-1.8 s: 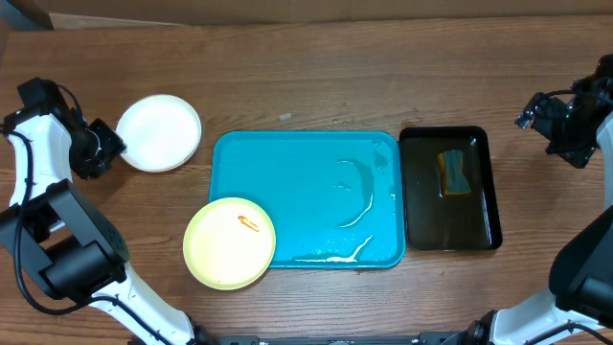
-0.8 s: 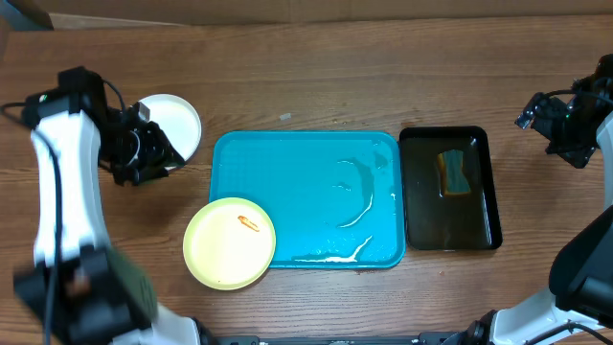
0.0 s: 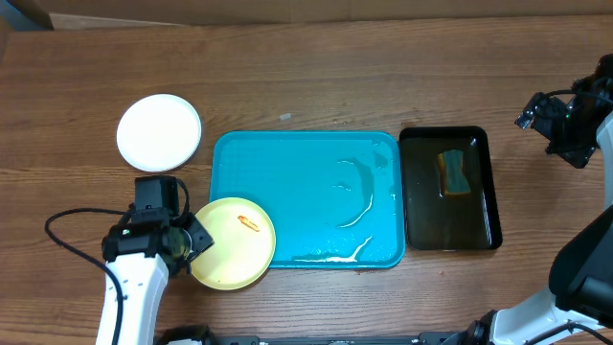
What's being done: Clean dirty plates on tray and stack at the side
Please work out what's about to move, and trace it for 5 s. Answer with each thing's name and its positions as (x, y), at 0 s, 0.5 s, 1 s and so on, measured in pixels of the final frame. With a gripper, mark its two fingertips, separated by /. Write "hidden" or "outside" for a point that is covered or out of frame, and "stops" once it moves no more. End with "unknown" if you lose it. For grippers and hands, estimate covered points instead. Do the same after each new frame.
yellow plate: (229, 243) (229, 243) (230, 243) (241, 231) (257, 209) (257, 209) (259, 208) (272, 206) (289, 200) (304, 195) (304, 195)
robot's left gripper: (181, 255)/(200, 240) (167, 262)/(183, 248) (188, 270)/(198, 261) (204, 263)/(205, 262) (223, 227)/(228, 223) (233, 238)/(241, 232) (222, 248)/(232, 241) (235, 236)/(235, 236) (252, 217)/(254, 216) (260, 203)/(269, 199) (260, 203)/(267, 201)

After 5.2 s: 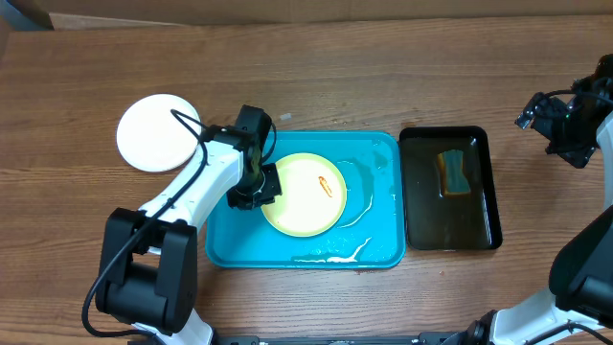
green and yellow sponge: (454, 172) (454, 172) (454, 172) (454, 172) (454, 172) (454, 172) (454, 172) (454, 172) (454, 172) (454, 174) (449, 187)
robot's right gripper: (522, 125)/(564, 150) (522, 125)/(564, 150) (522, 125)/(564, 150) (522, 125)/(564, 150) (522, 125)/(564, 150) (522, 125)/(564, 150) (522, 125)/(564, 150) (519, 115)/(559, 141) (464, 153)/(493, 168) (451, 184)/(485, 193) (445, 206)/(465, 212)

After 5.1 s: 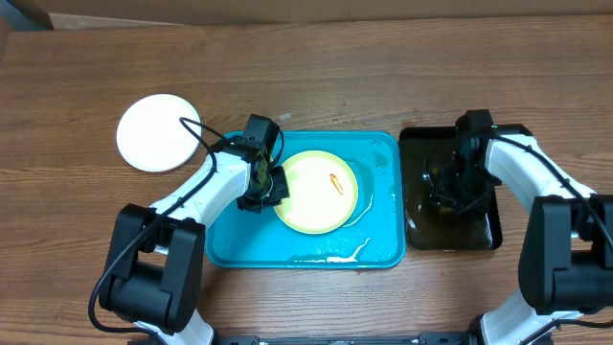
robot's right gripper: (441, 206)/(465, 214) (441, 195)/(472, 204) (443, 192)/(465, 198) (443, 201)/(459, 206) (443, 184)/(467, 190) (442, 172)/(469, 178) (440, 173)/(474, 181) (443, 184)/(469, 190) stops

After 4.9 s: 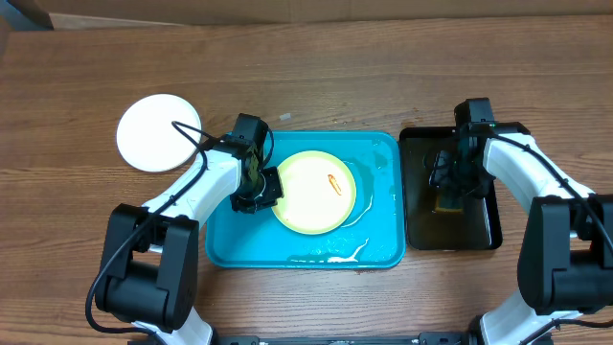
green and yellow sponge: (448, 193) (448, 193) (448, 193) (449, 190) (450, 187) (451, 183) (456, 176) (452, 174) (440, 166) (400, 167) (344, 177)
robot's right gripper: (443, 185)/(469, 191) (443, 184)/(469, 190) (443, 184)/(469, 190) (446, 191)/(463, 196) (456, 181)/(456, 181) (455, 176)/(456, 176) (462, 173)/(462, 173) (456, 172)/(456, 172) (448, 171)/(448, 171) (381, 153)/(381, 153) (352, 167)/(352, 166)

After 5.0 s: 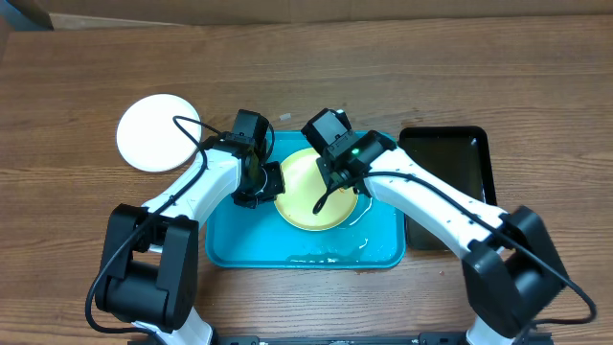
yellow plate: (316, 189) (316, 189) (316, 189) (315, 189) (315, 189) (314, 189) (314, 189) (313, 189) (313, 189) (316, 190) (307, 167)
green and yellow sponge: (344, 177) (343, 182) (345, 183) (336, 186) (326, 188) (317, 191) (319, 169) (431, 170) (438, 175) stops
robot's left gripper: (274, 196)/(274, 195) (274, 195)/(274, 195) (274, 195)/(274, 195) (273, 195)/(274, 195) (273, 195)/(274, 195) (272, 195)/(272, 195) (270, 195)/(272, 194) (269, 195)/(272, 194) (267, 195)/(274, 194) (272, 200)/(279, 199) (266, 171)/(267, 171)
robot's right gripper: (352, 167)/(352, 166) (353, 178)/(353, 178) (351, 181)/(351, 181) (351, 181)/(351, 181) (342, 180)/(342, 180) (322, 195)/(322, 195) (324, 171)/(324, 171) (435, 173)/(435, 173) (435, 178)/(452, 181) (471, 141)/(498, 153) (516, 133)/(553, 159)

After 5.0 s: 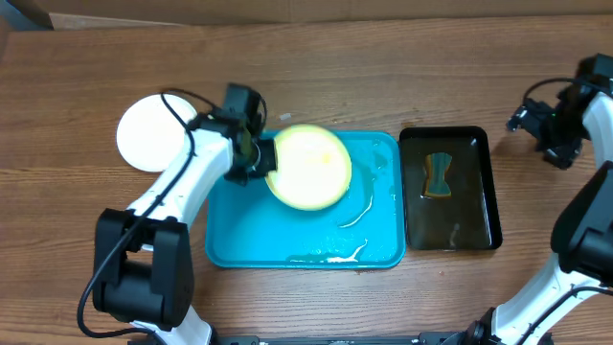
yellow plate: (307, 167) (349, 118) (438, 138) (468, 134) (458, 148) (387, 158) (254, 104) (129, 115) (138, 124) (159, 133) (159, 133)
robot's left gripper: (266, 171)/(267, 171) (304, 114)/(305, 114) (402, 128)/(402, 128) (450, 121)/(450, 121) (430, 128)/(430, 128) (383, 136)/(383, 136) (205, 115)/(205, 115) (91, 139)/(91, 139) (103, 150)/(104, 149) (124, 138)/(150, 113) (120, 142)/(148, 115)

